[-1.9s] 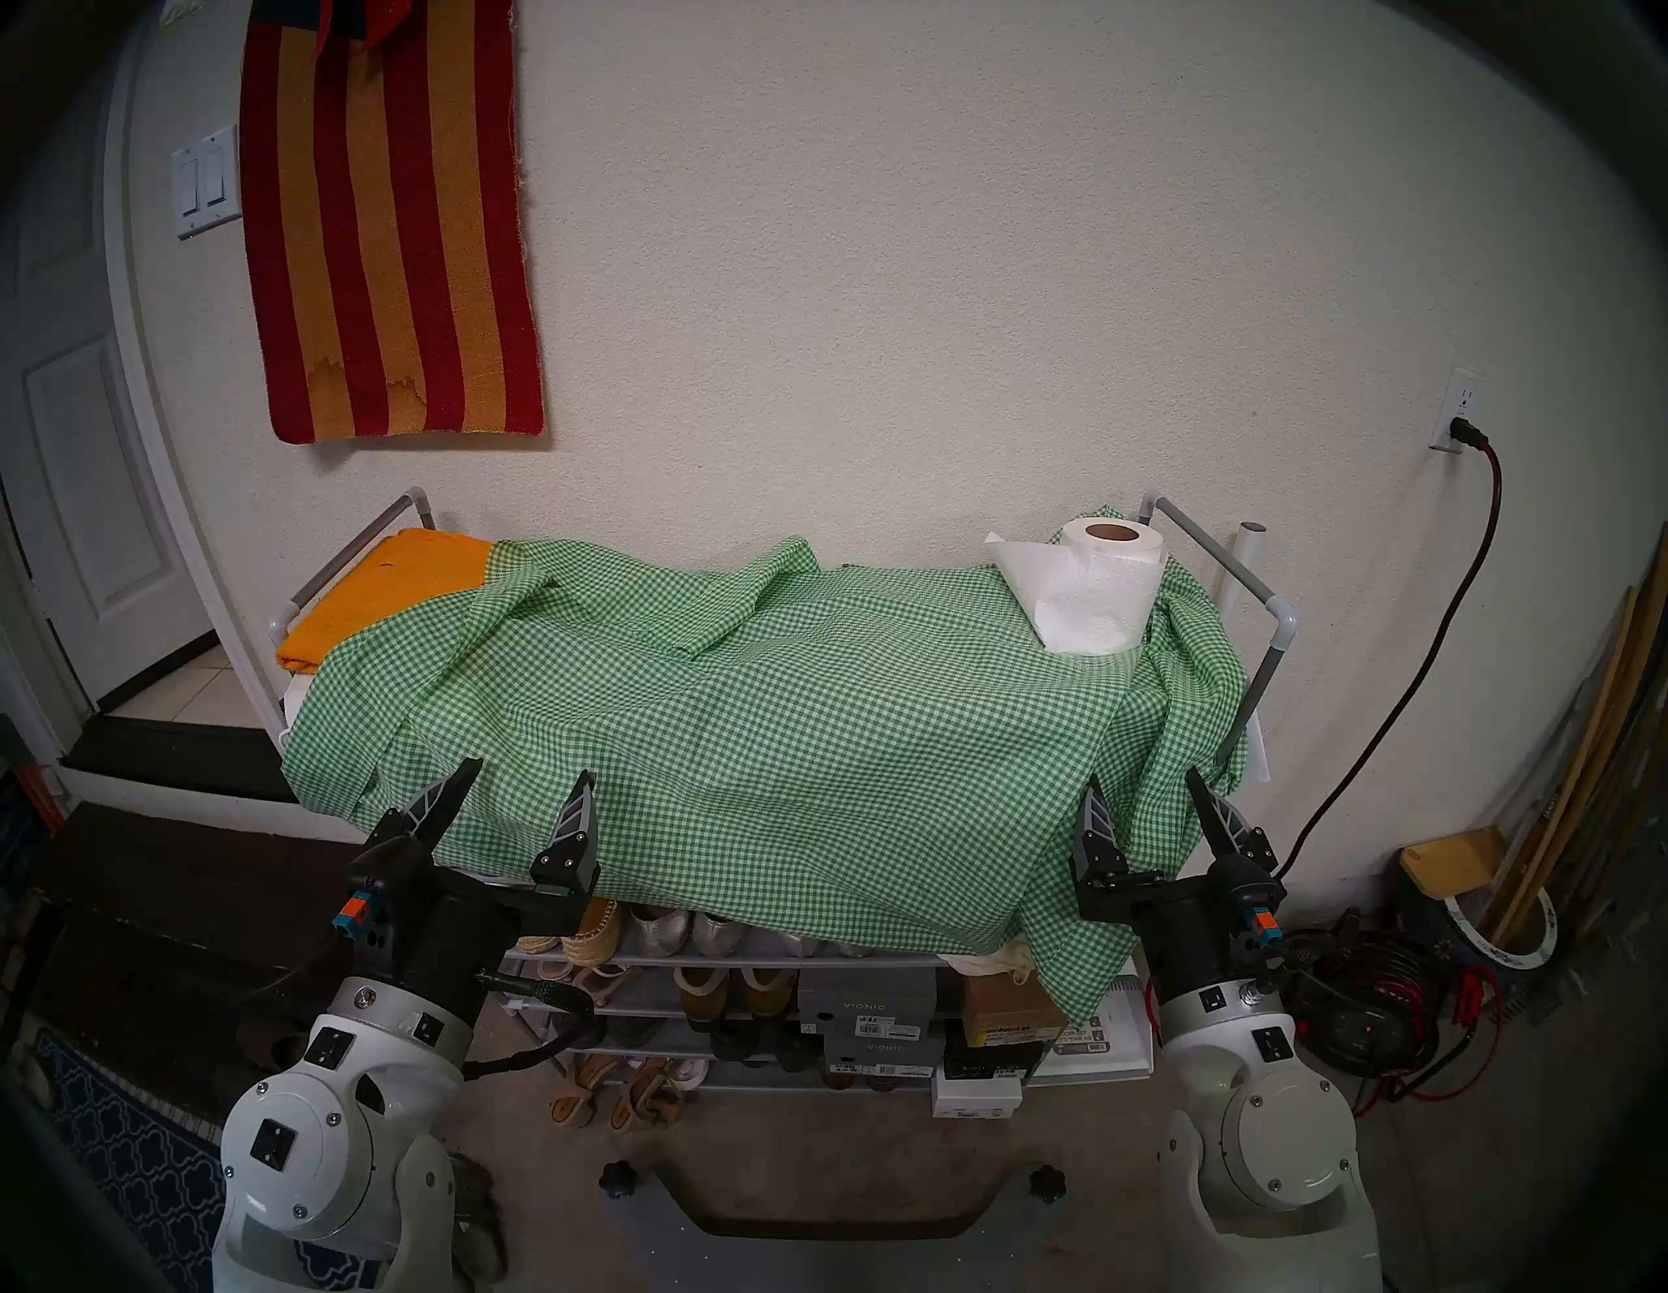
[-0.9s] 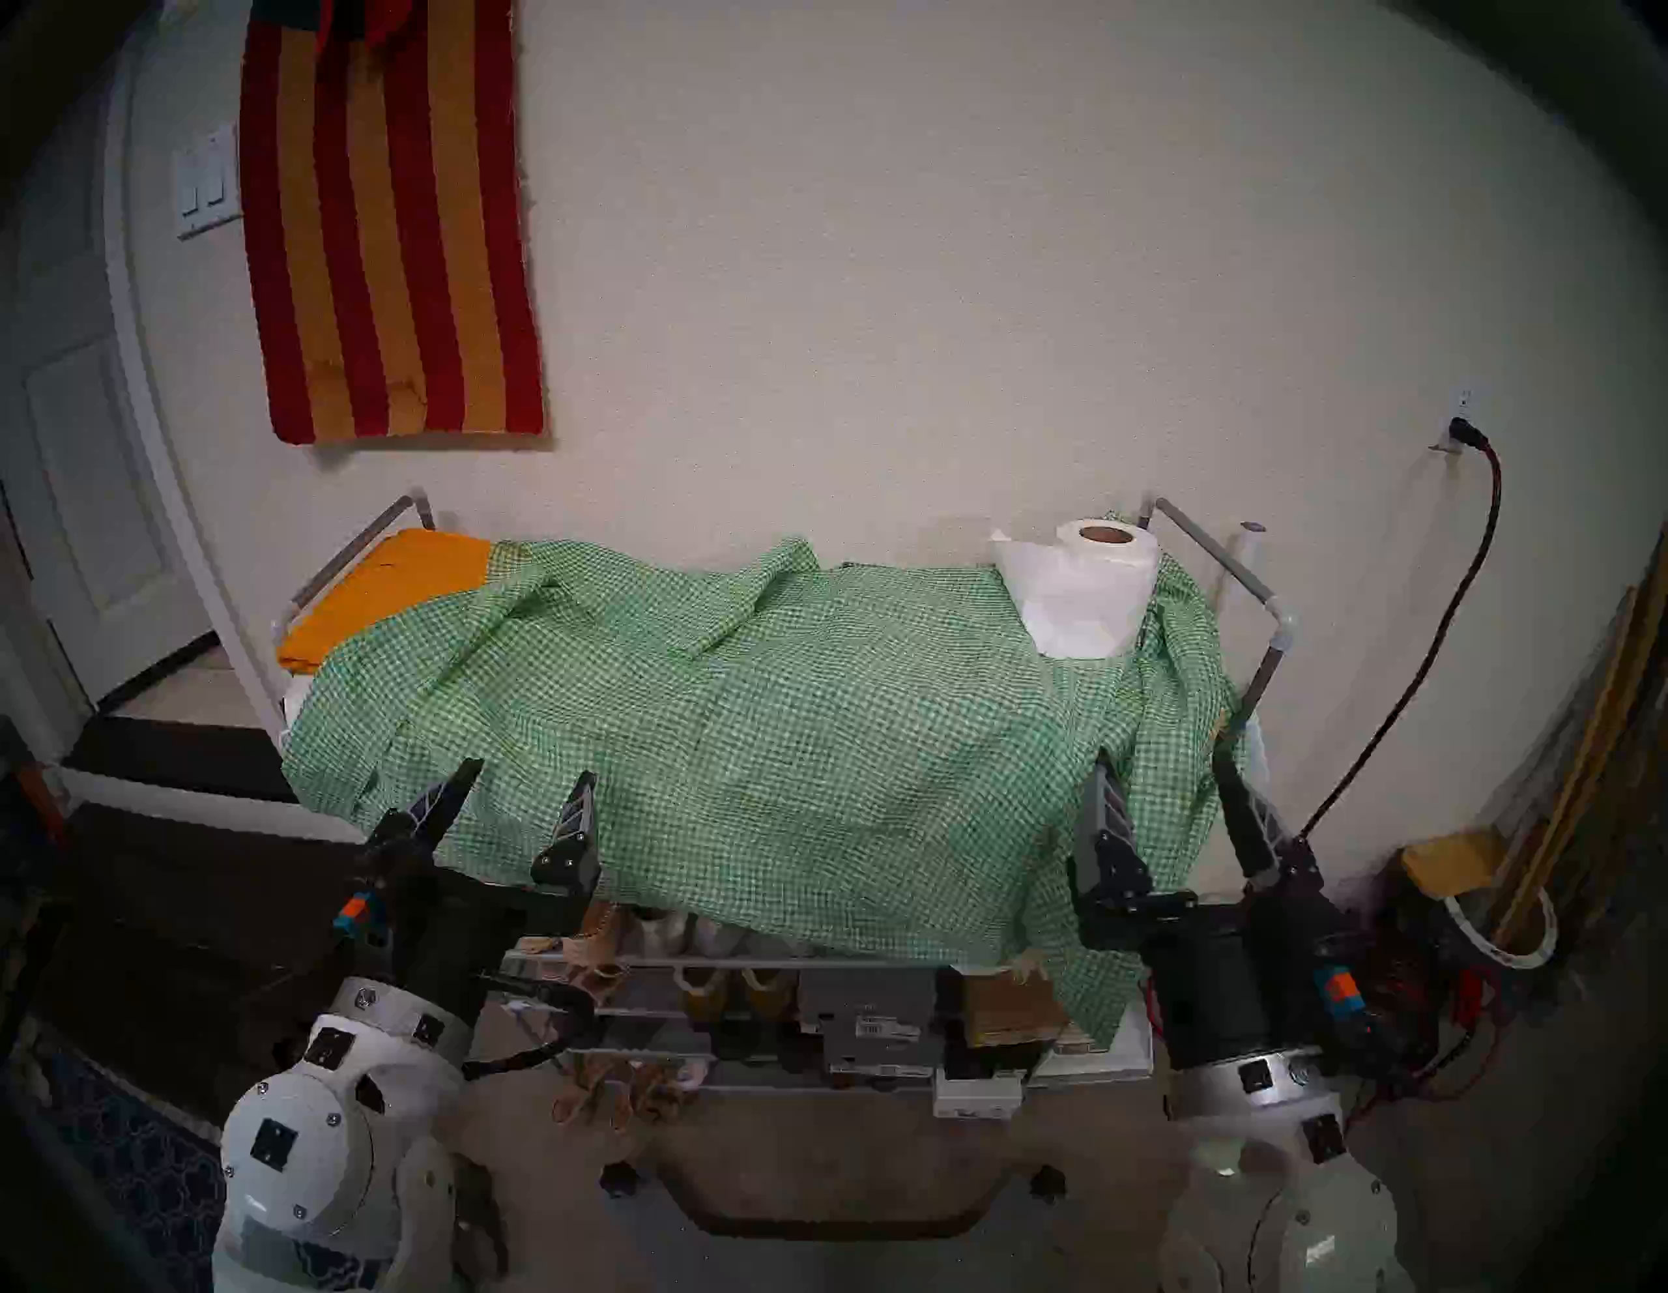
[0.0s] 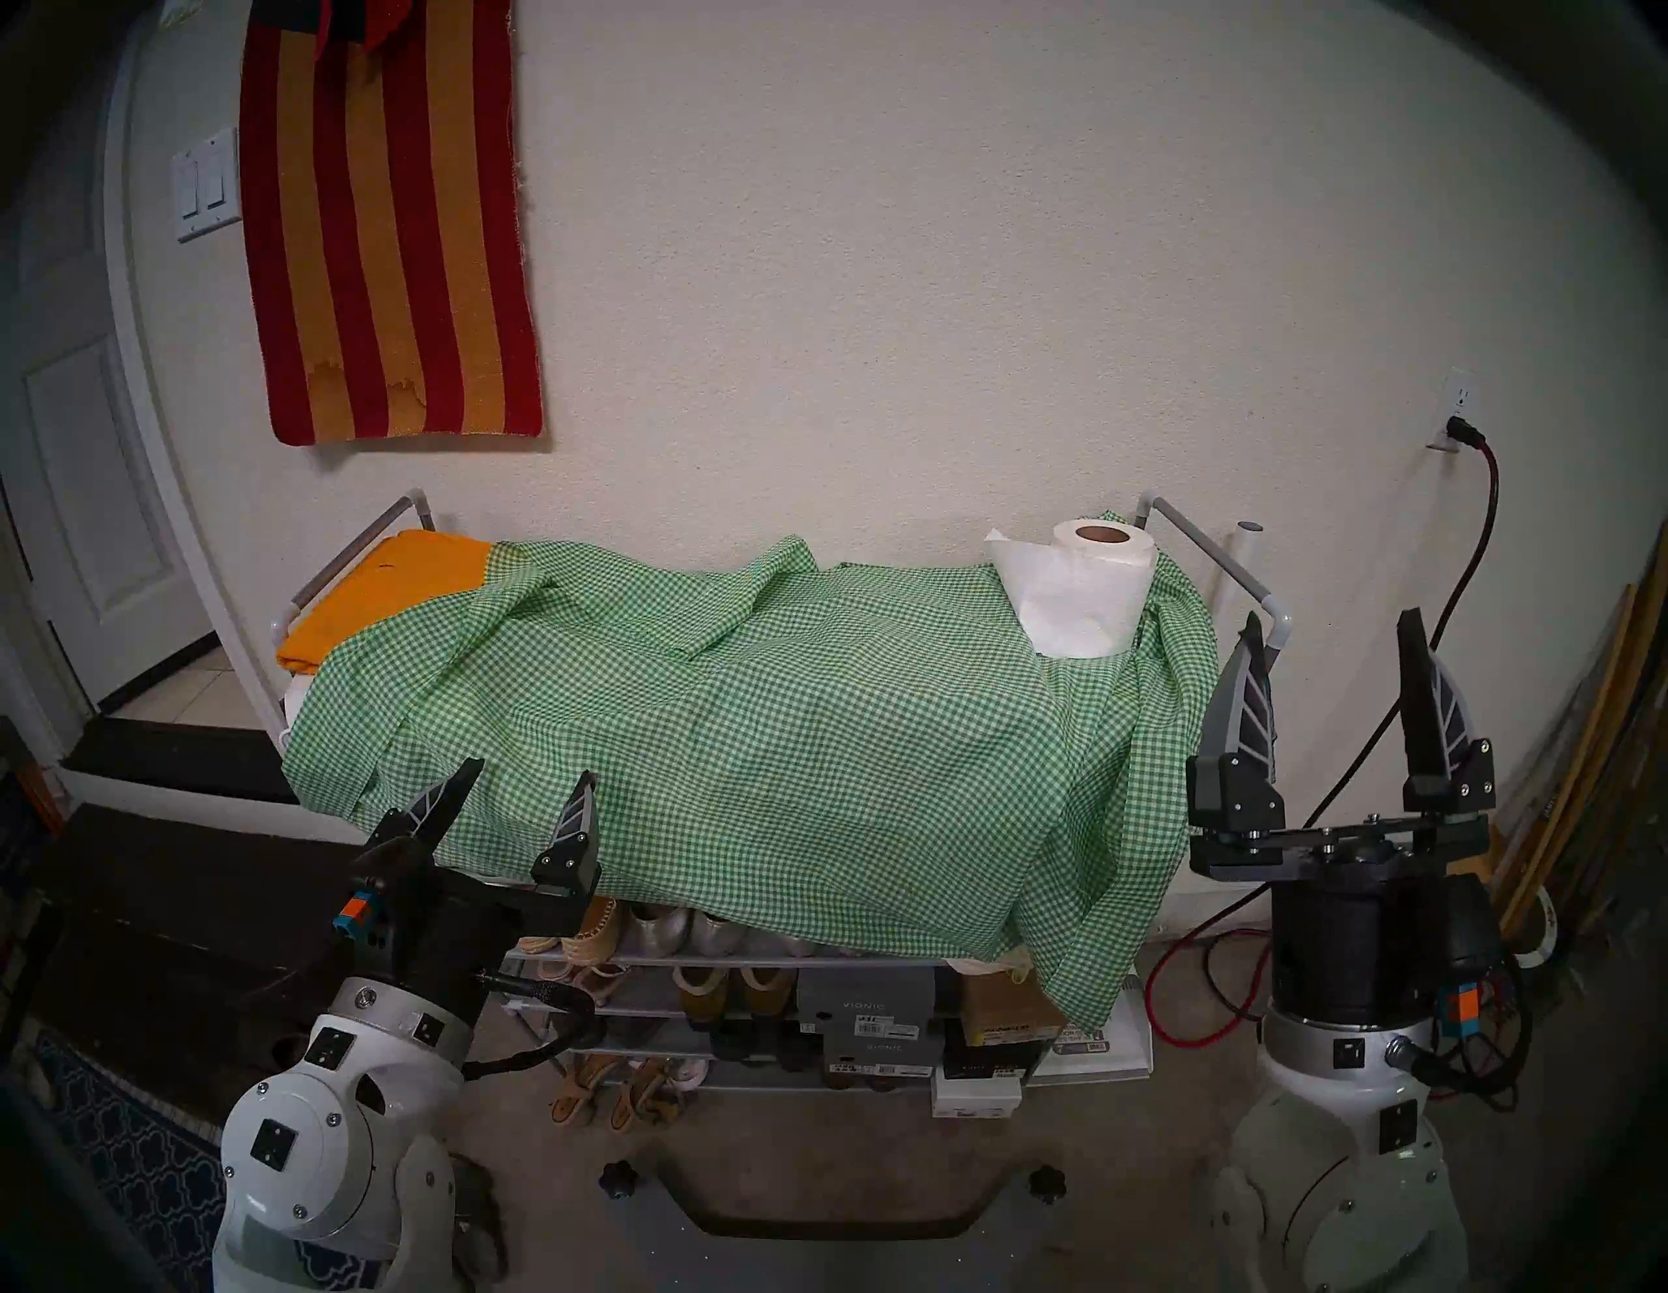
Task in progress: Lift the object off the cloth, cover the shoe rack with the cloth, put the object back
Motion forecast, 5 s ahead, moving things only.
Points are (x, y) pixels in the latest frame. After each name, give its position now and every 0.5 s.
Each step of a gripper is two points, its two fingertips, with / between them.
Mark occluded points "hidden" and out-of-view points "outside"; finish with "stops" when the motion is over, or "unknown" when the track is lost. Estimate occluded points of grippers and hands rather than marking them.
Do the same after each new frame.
right gripper: (1254, 613)/(1410, 610) (1281, 525)/(1447, 498) (1285, 451)/(1455, 396) (1260, 397)/(1419, 314) (1243, 339)/(1383, 240) (1226, 281)/(1346, 165) (1208, 302)/(1307, 185) (1188, 374)/(1265, 268) (1169, 447)/(1223, 351) (1153, 470)/(1195, 375) (1139, 485)/(1172, 389)

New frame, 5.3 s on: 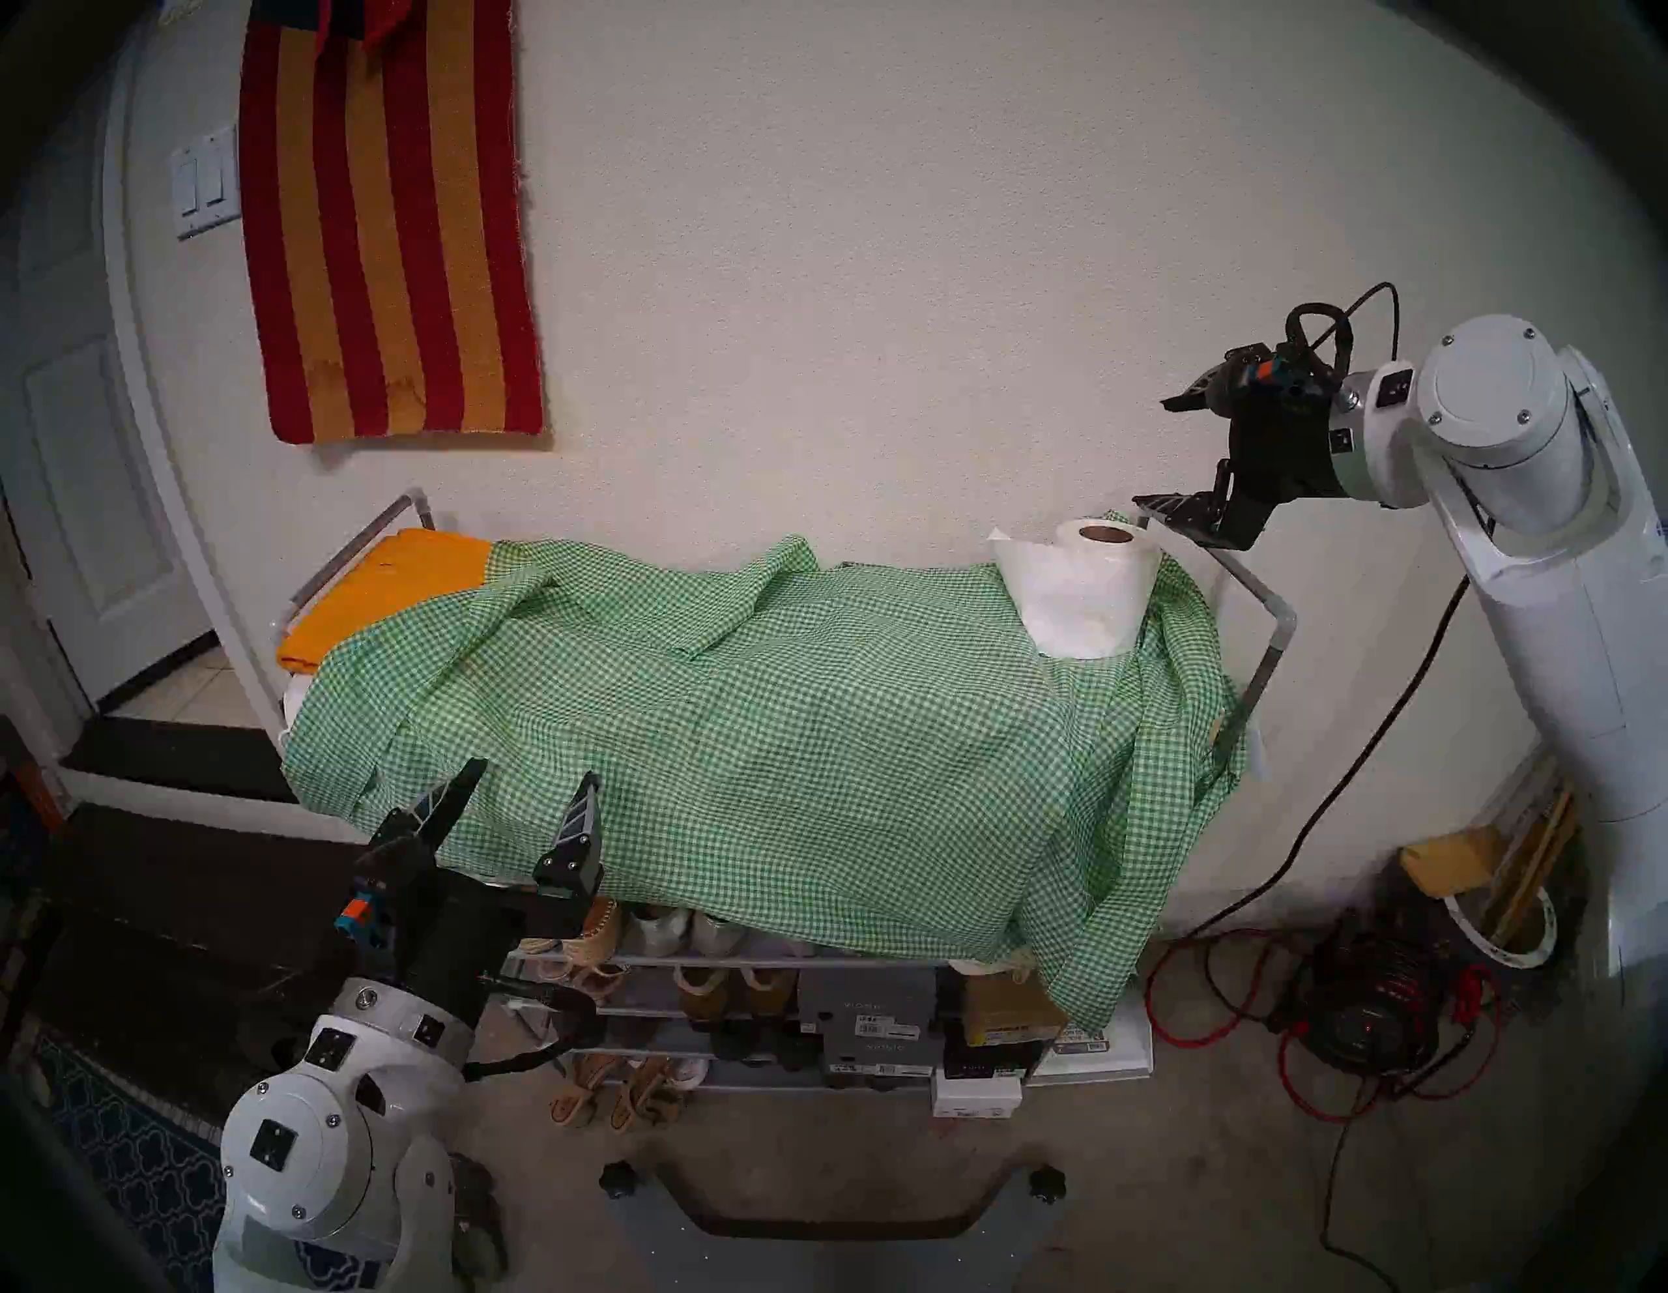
right gripper: (1131, 498)/(1160, 401) (1108, 516)/(1134, 427) (1074, 529)/(1121, 451) (1087, 508)/(1118, 425) (1059, 517)/(1088, 434) (1045, 514)/(1073, 431) (1039, 511)/(1064, 426) (1035, 509)/(1059, 421) (1034, 520)/(1056, 428) (1040, 555)/(1058, 461) (1048, 590)/(1067, 492)

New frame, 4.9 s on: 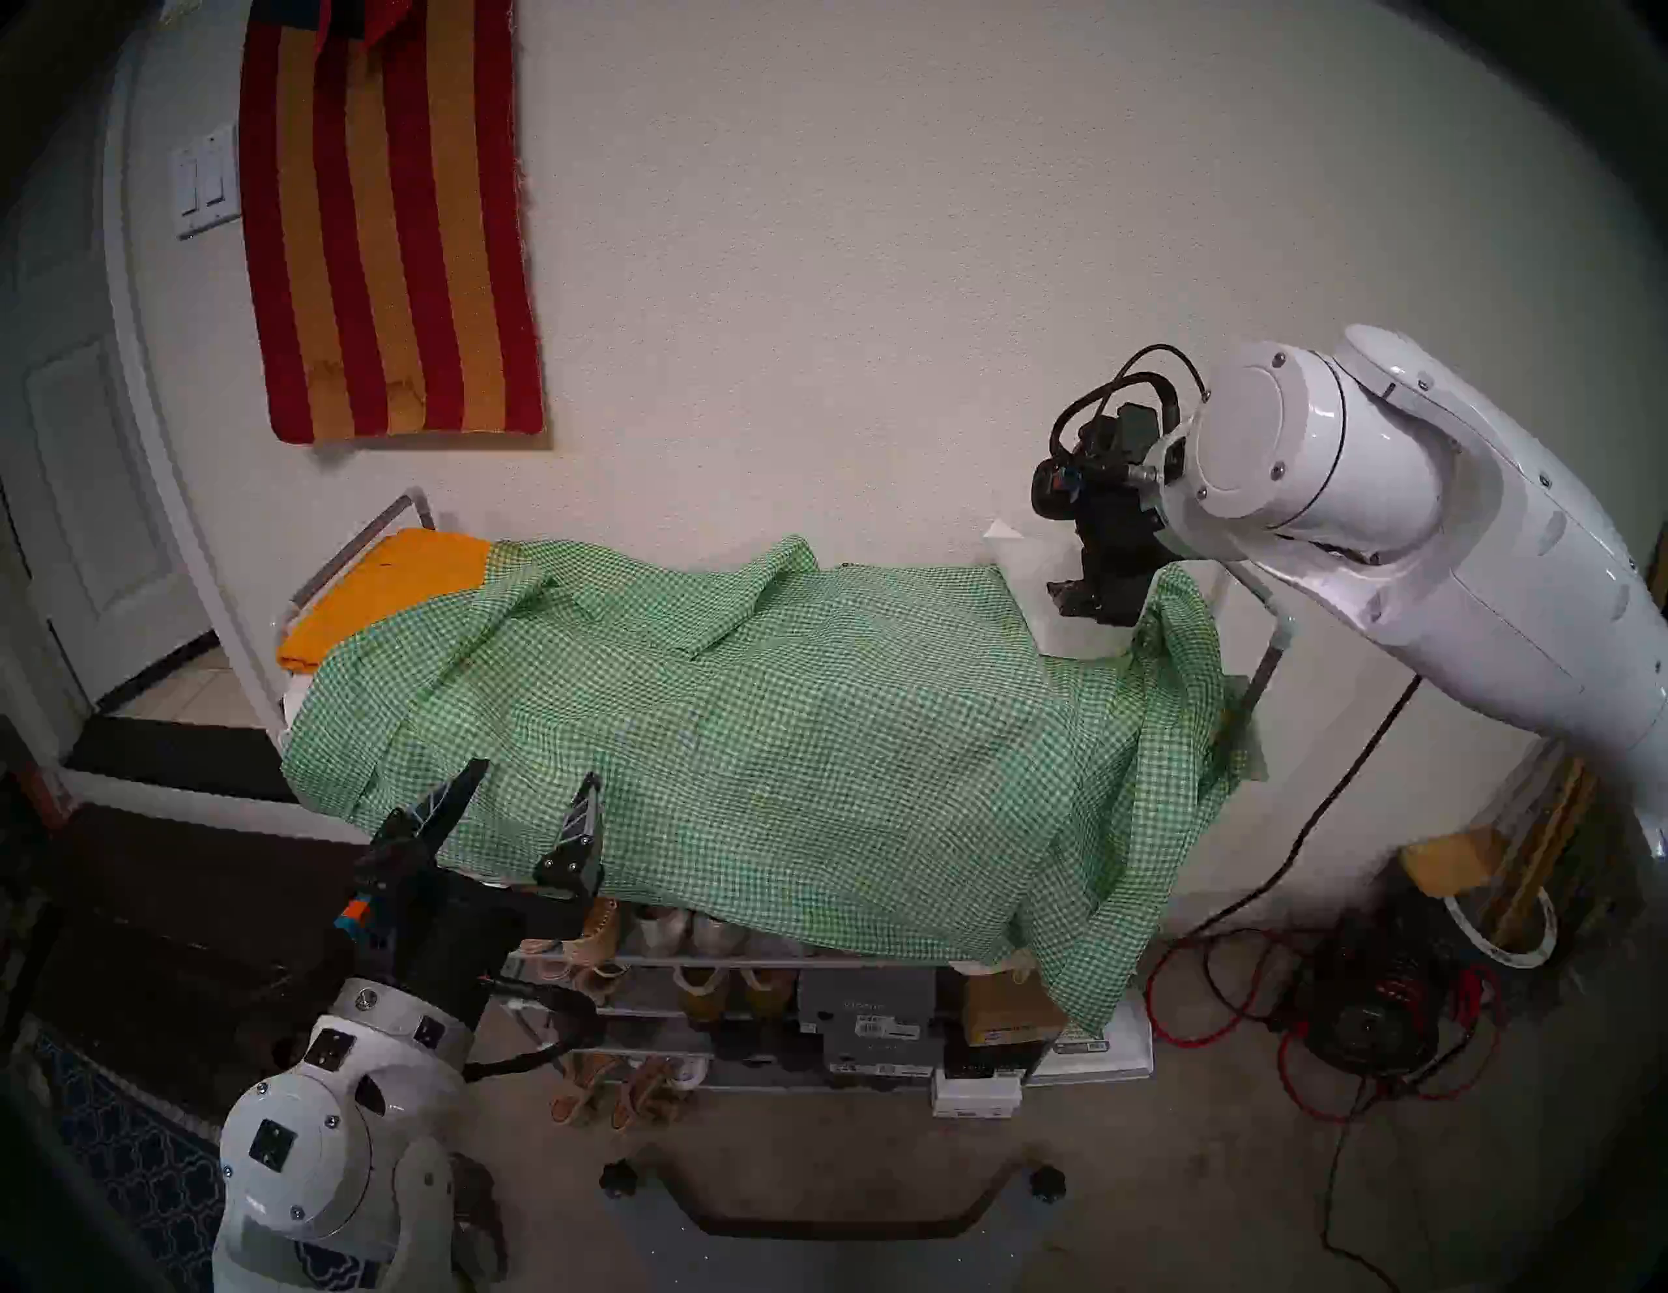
right gripper: (1048, 584)/(1066, 487) (1050, 613)/(1071, 508) (1050, 639)/(1071, 524) (1024, 534)/(1043, 411) (1032, 490)/(1045, 370) (1063, 589)/(1076, 485) (1089, 633)/(1076, 529) (1084, 642)/(1089, 541) (1085, 646)/(1103, 548) (1093, 645)/(1118, 549) (1100, 644)/(1133, 550)

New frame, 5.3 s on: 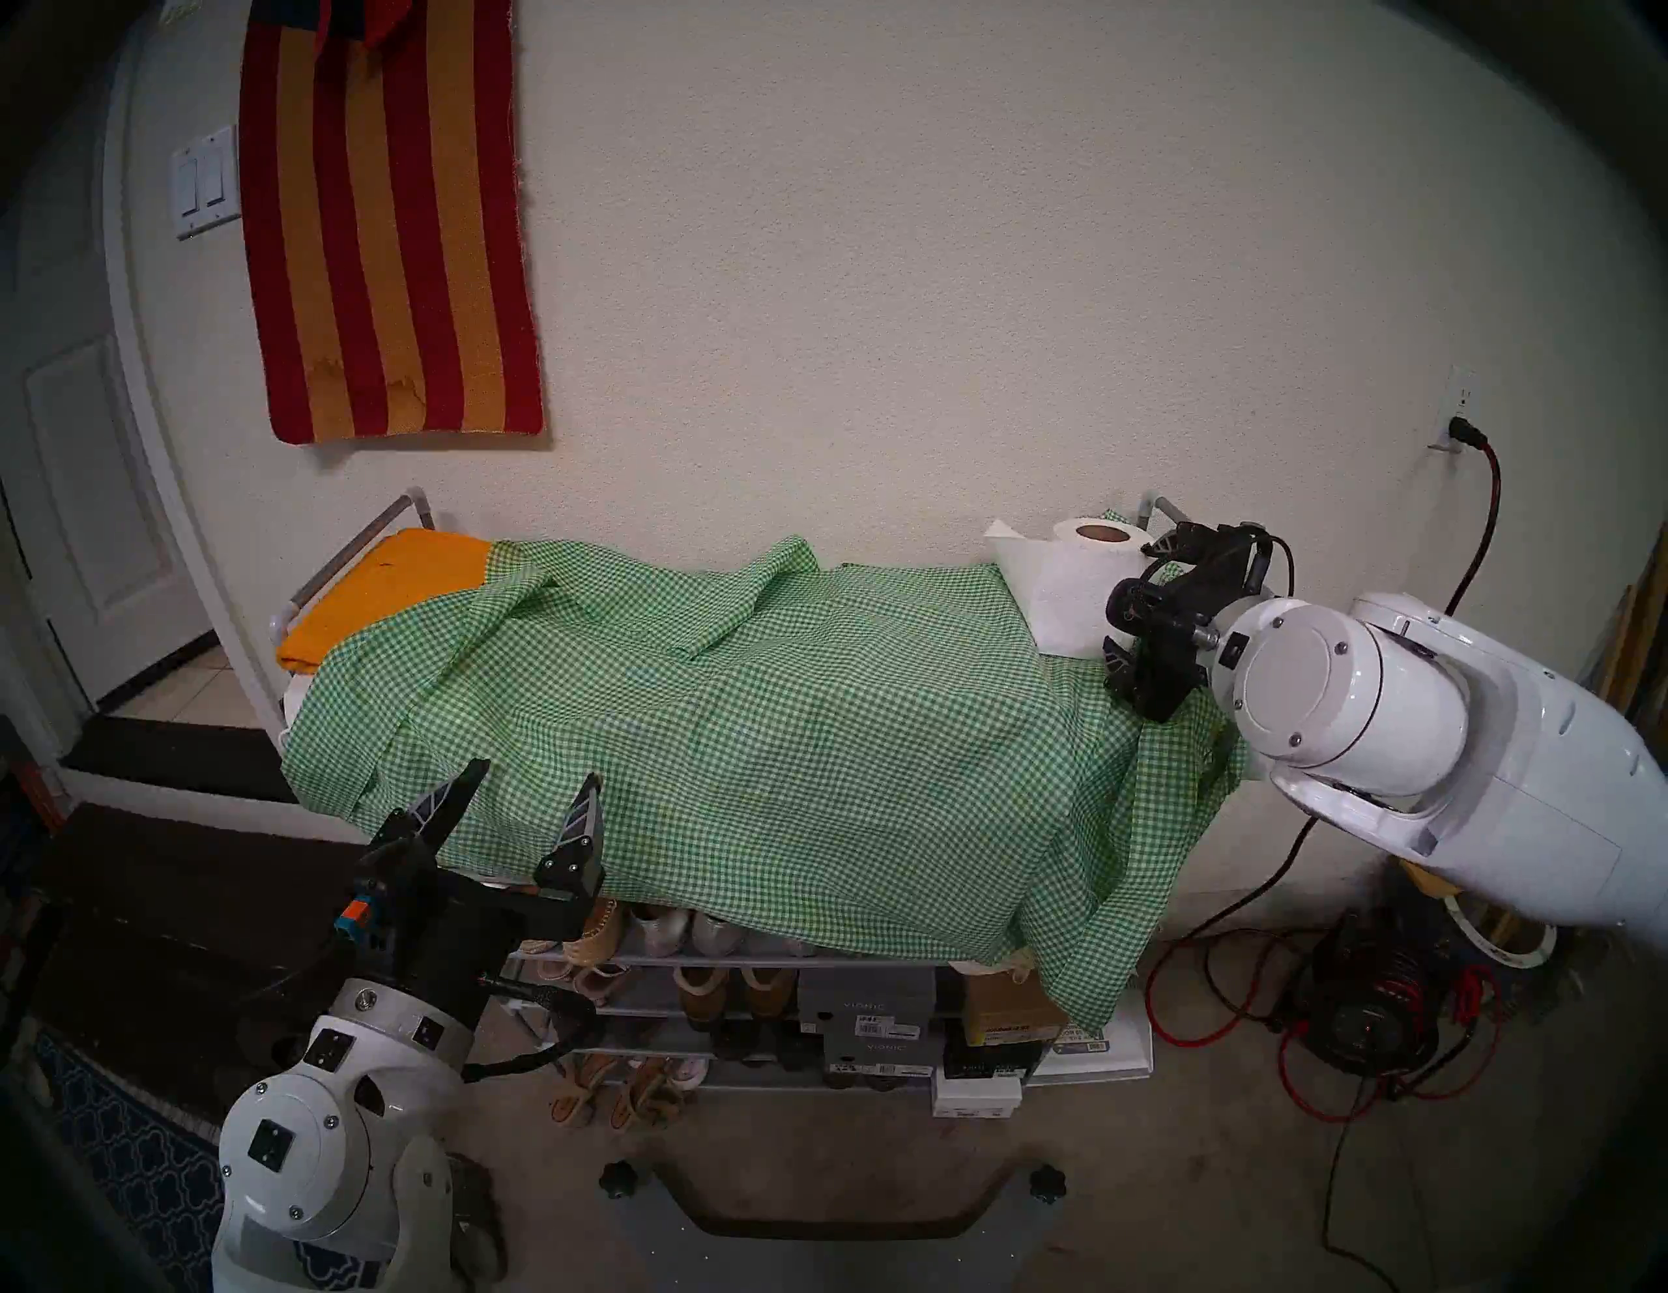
white toilet paper roll: (1082, 587) (1072, 575) (1062, 563) (1048, 550) stops
right gripper: (1105, 644)/(1142, 550) (1092, 621)/(1137, 535) (1079, 598)/(1133, 520) (1069, 576)/(1136, 506) (1048, 539)/(1131, 483) (1021, 541)/(1115, 505) (1000, 604)/(1099, 593) (1031, 618)/(1123, 634) (1101, 600)/(1173, 650) (1212, 547)/(1264, 613) (1323, 495)/(1355, 577)

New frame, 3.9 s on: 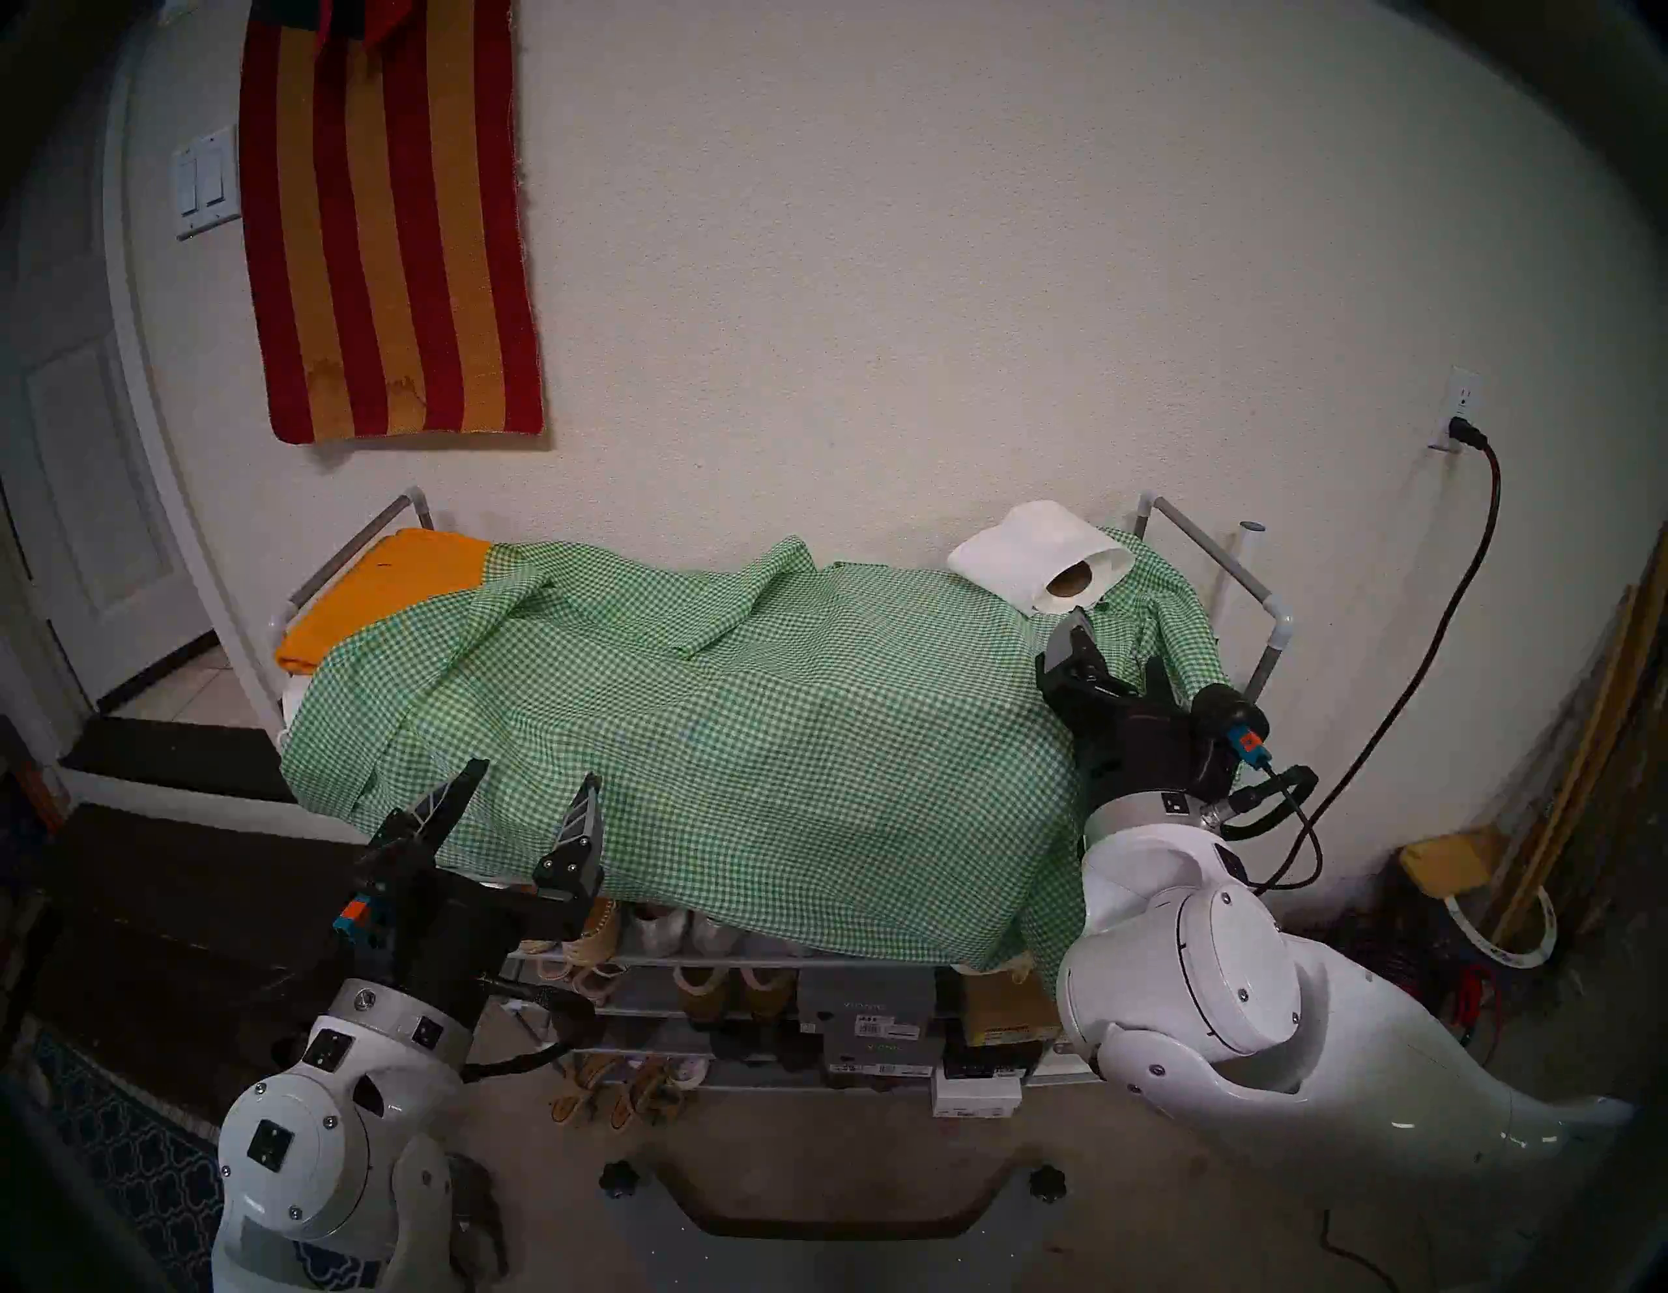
right gripper: (1079, 610)/(1155, 657) (1190, 558)/(1246, 621) (1301, 506)/(1337, 584) (1392, 461)/(1415, 555) (1410, 443)/(1436, 553) (1422, 436)/(1434, 552) (1310, 404)/(1385, 500) (1242, 371)/(1342, 451) (1191, 340)/(1303, 405) (1118, 413)/(1235, 440) (1088, 469)/(1208, 484)

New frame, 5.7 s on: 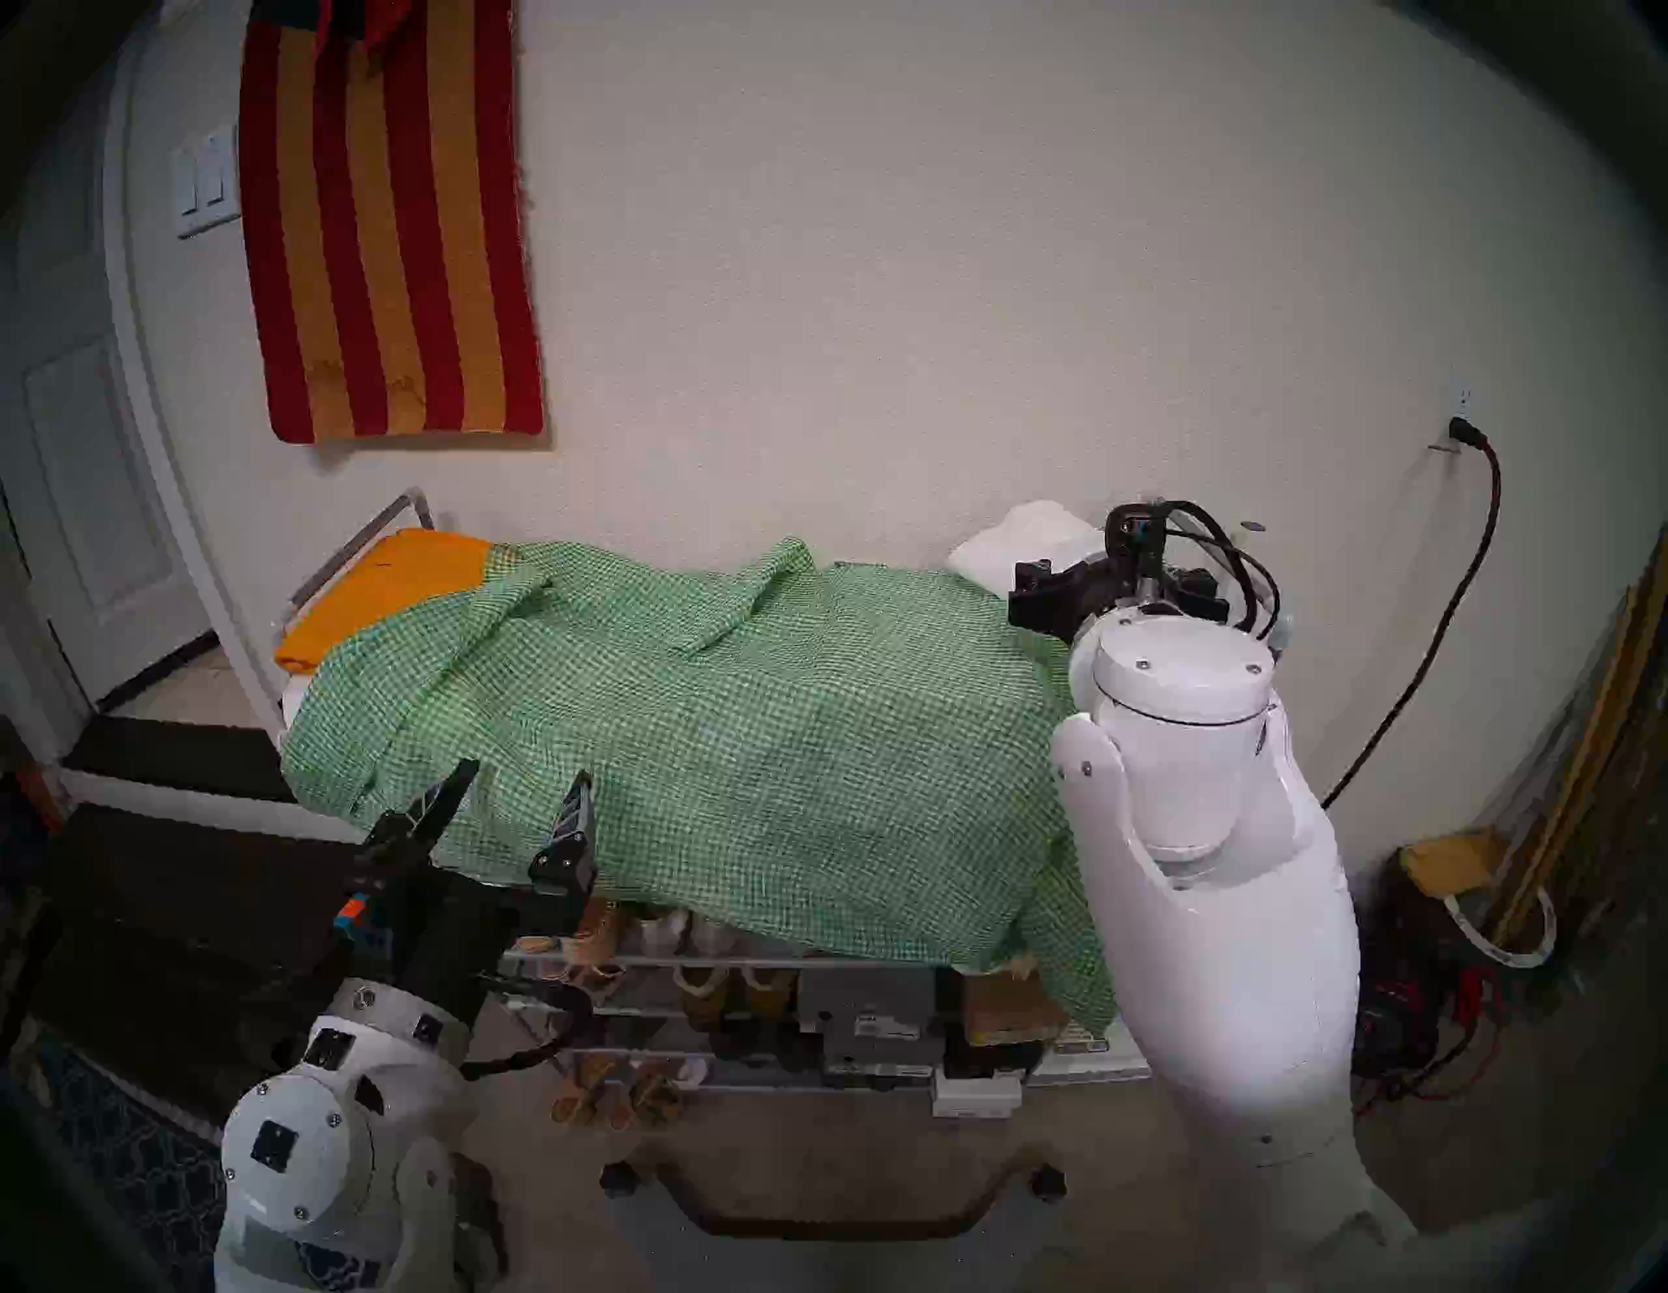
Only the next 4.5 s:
right gripper: (1048, 561)/(1168, 566) (1053, 540)/(1173, 547) (1040, 576)/(1158, 573) (1026, 593)/(1142, 590) (1019, 595)/(1131, 595) (1008, 582)/(1120, 587) (994, 577)/(1106, 581) (982, 572)/(1094, 575) (979, 567)/(1089, 570) (976, 563)/(1084, 565)

